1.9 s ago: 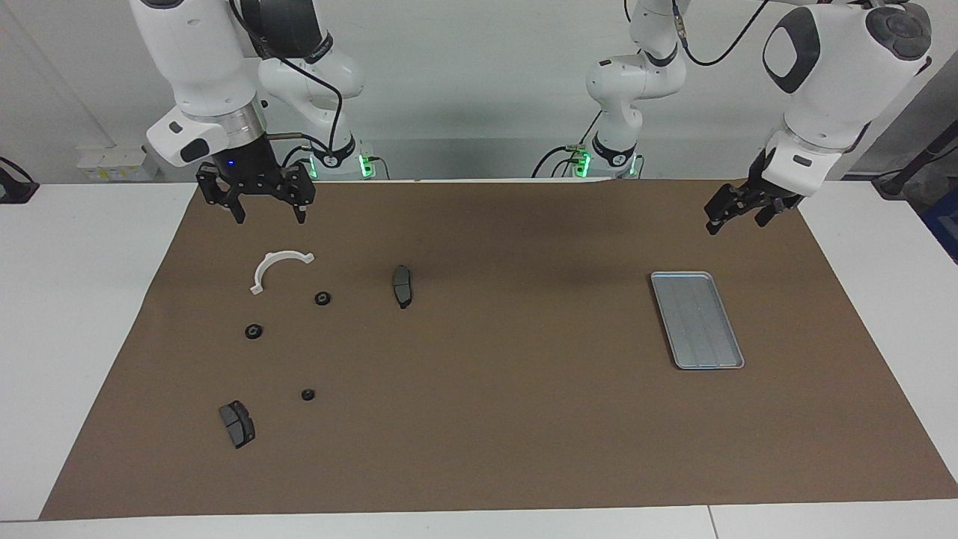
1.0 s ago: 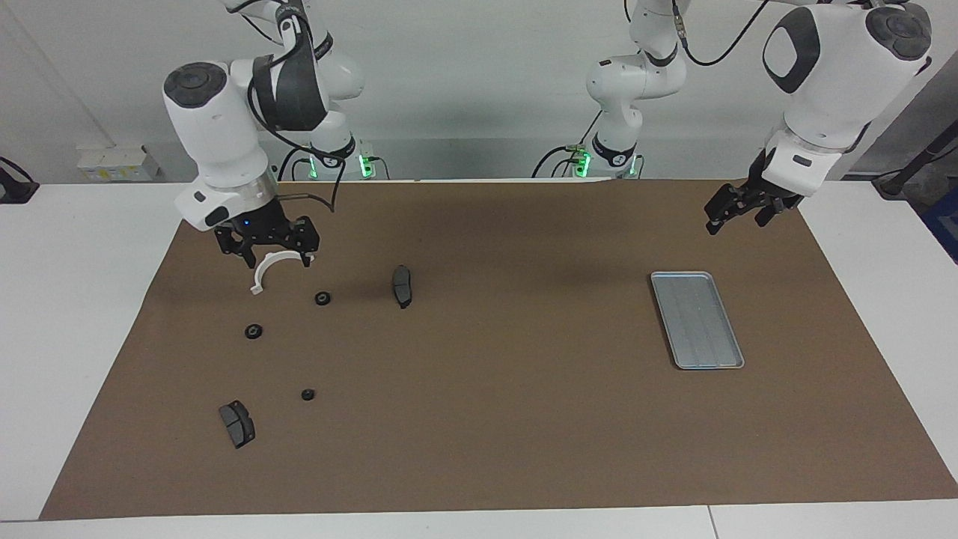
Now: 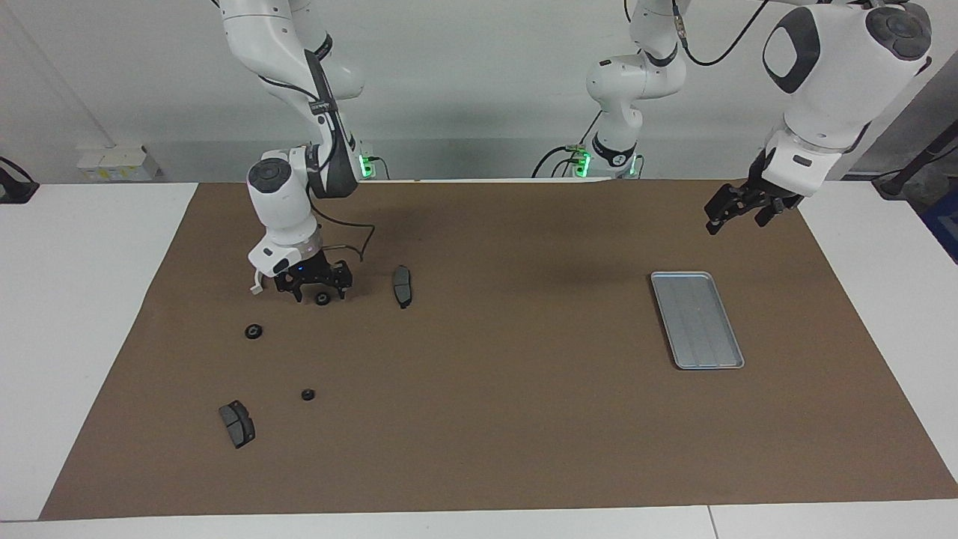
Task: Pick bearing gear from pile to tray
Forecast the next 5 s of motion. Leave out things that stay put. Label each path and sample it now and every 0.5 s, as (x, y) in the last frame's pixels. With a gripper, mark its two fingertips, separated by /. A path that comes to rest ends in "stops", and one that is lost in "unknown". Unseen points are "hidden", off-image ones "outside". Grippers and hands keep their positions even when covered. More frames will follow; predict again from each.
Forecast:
black bearing gear: (322, 298) (322, 298) (328, 302) (389, 299) (458, 295) (500, 301) stops
robot's left gripper: (717, 228)/(762, 221) (717, 228)/(762, 221) (717, 228)/(762, 221) (717, 228)/(762, 221) (717, 228)/(762, 221) (717, 228)/(762, 221) (705, 223)/(752, 217) (666, 226)/(716, 224) (566, 232)/(615, 234) (518, 271)/(562, 273) (491, 298)/(532, 298)
robot's right gripper: (301, 300)/(340, 297) (312, 301)/(340, 299) (319, 306)/(334, 305) (382, 301)/(398, 300) (450, 299)/(466, 299) (492, 305)/(507, 305) (496, 306)/(515, 306) (451, 325)/(494, 327) (371, 337)/(417, 340) (289, 339)/(335, 338) (236, 340)/(281, 339)

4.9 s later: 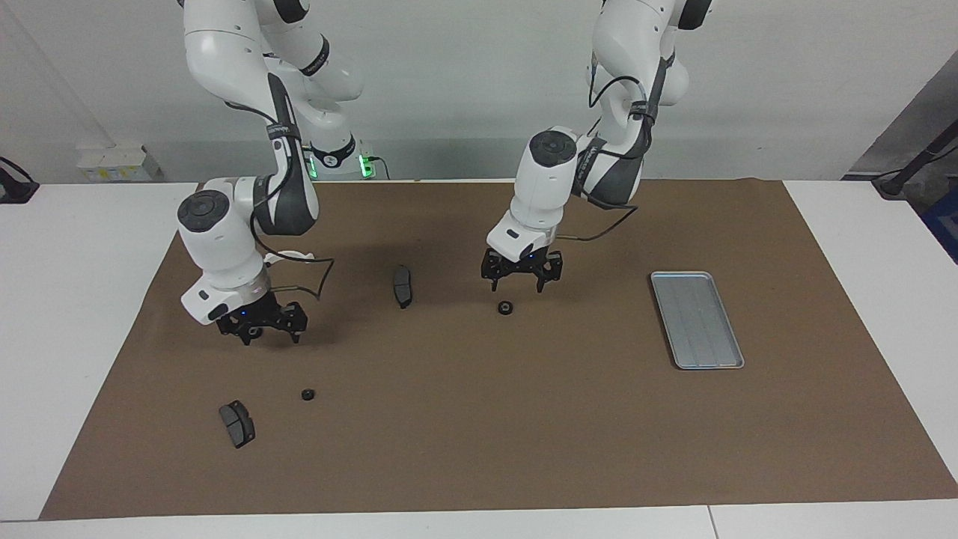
black bearing gear: (504, 307) (504, 307) (504, 307) (504, 307) (521, 317) (648, 330) (712, 319) (700, 319) stops
black bearing gear: (253, 331) (253, 331) (256, 331) (262, 332) (295, 337) (402, 327) (480, 320) (492, 316) stops
robot's left gripper: (495, 291)/(537, 292) (488, 307)/(528, 304) (491, 313)/(520, 311) (495, 311)/(512, 310) (513, 321)/(528, 319) (655, 333)/(672, 331) (714, 322)/(729, 322) (692, 316)/(722, 315) (669, 327)/(703, 326) (554, 318)/(588, 317) (491, 319)/(525, 319)
robot's right gripper: (247, 342)/(292, 340) (235, 337)/(277, 337) (238, 336)/(279, 336) (253, 338)/(269, 337) (284, 343)/(300, 343) (397, 333)/(413, 333) (477, 326)/(492, 326) (487, 320)/(502, 320) (466, 324)/(502, 326) (375, 359)/(420, 363) (300, 387)/(345, 390)

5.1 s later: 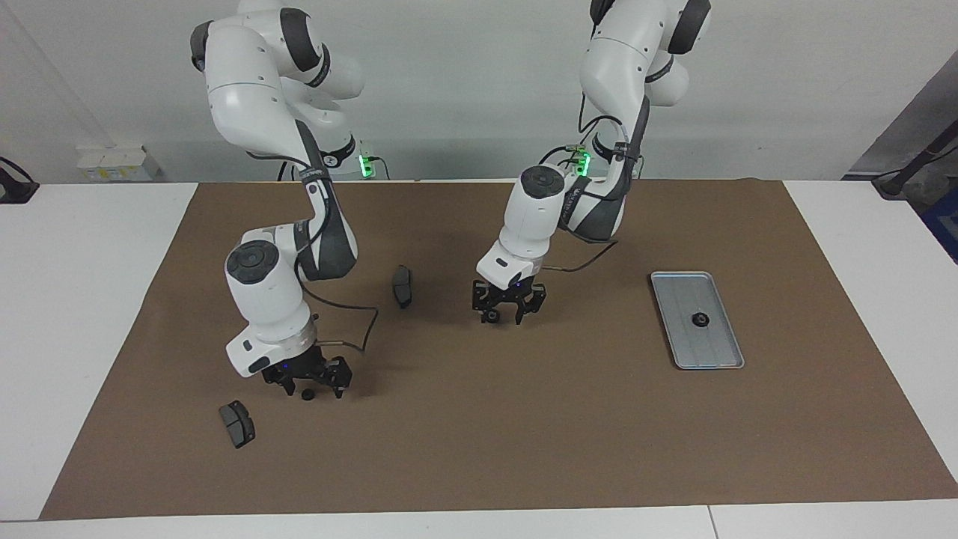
black bearing gear: (491, 316) (491, 316) (491, 316) (495, 314) (555, 327) (667, 337) (715, 318) (701, 298) (697, 292) stops
small black bearing gear: (307, 394) (308, 395) (308, 395) (358, 382) (415, 362) (456, 335) (486, 308) stops
robot's left gripper: (484, 322)/(516, 324) (485, 327)/(513, 328) (483, 322)/(506, 324) (487, 322)/(502, 323) (529, 335)/(544, 334) (678, 346)/(694, 344) (716, 320)/(731, 321) (700, 301)/(714, 303) (691, 298)/(722, 301) (610, 314)/(642, 313) (500, 304)/(531, 305)
robot's right gripper: (292, 392)/(337, 395) (292, 396)/(330, 399) (302, 399)/(315, 400) (343, 389)/(355, 389) (406, 369)/(417, 369) (463, 335)/(474, 335) (481, 311)/(491, 311) (466, 310)/(503, 309) (419, 307)/(465, 308) (335, 283)/(385, 288) (249, 248)/(303, 251)

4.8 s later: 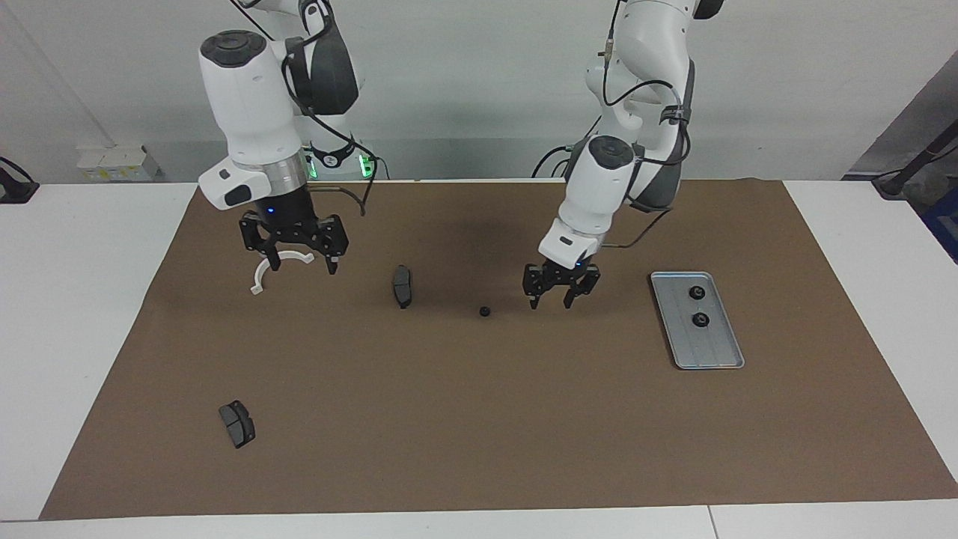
small black bearing gear: (484, 311) (484, 311) (484, 311) (484, 311) (484, 311) (497, 319) (598, 341) (689, 343) stops
robot's left gripper: (535, 308)/(566, 307) (477, 310)/(507, 313) (474, 317)/(500, 321) (470, 312)/(493, 316) (477, 314)/(488, 316) (491, 323)/(501, 324) (617, 350)/(628, 349) (687, 346)/(698, 346) (696, 337)/(720, 339) (706, 288)/(755, 291) (718, 208)/(769, 210)
robot's right gripper: (278, 266)/(330, 270) (212, 229)/(268, 234) (213, 218)/(267, 224) (223, 217)/(277, 222) stops

